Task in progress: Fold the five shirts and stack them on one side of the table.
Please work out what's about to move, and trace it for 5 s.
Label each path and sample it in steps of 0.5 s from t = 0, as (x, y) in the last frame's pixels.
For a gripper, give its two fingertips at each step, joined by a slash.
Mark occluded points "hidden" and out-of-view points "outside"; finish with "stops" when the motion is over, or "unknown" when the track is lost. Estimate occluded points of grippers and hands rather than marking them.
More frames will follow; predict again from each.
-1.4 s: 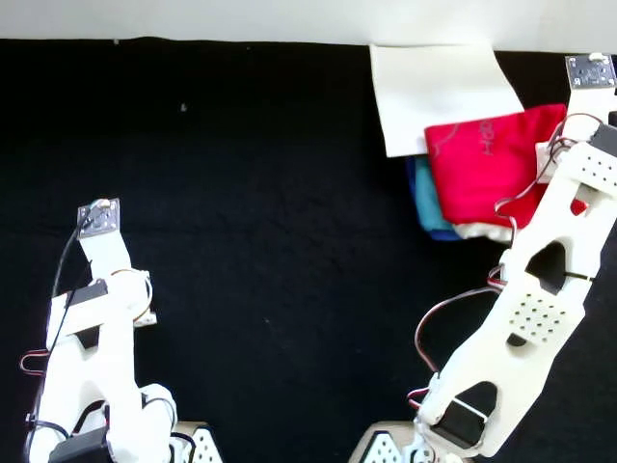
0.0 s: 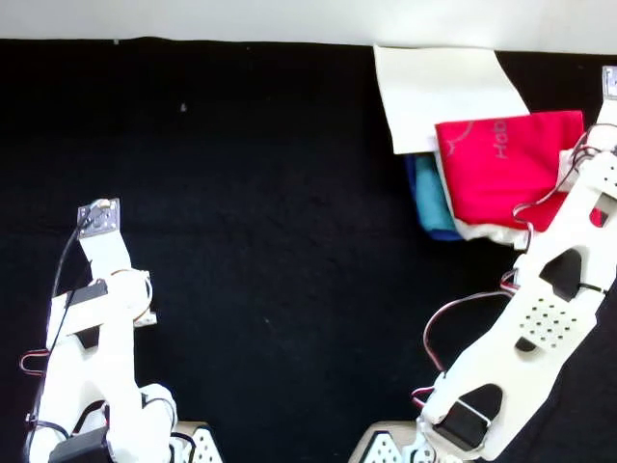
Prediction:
left gripper: (118, 274)/(127, 272) (105, 256)/(115, 253) (106, 264)/(116, 262) (120, 297)/(130, 295) (130, 318)/(140, 315) (133, 322)/(143, 319) stops
right gripper: (584, 170)/(602, 175) (595, 125)/(612, 132) (532, 193)/(554, 199) (456, 291)/(475, 293) (446, 316)/(456, 318) (446, 321)/(456, 324) stops

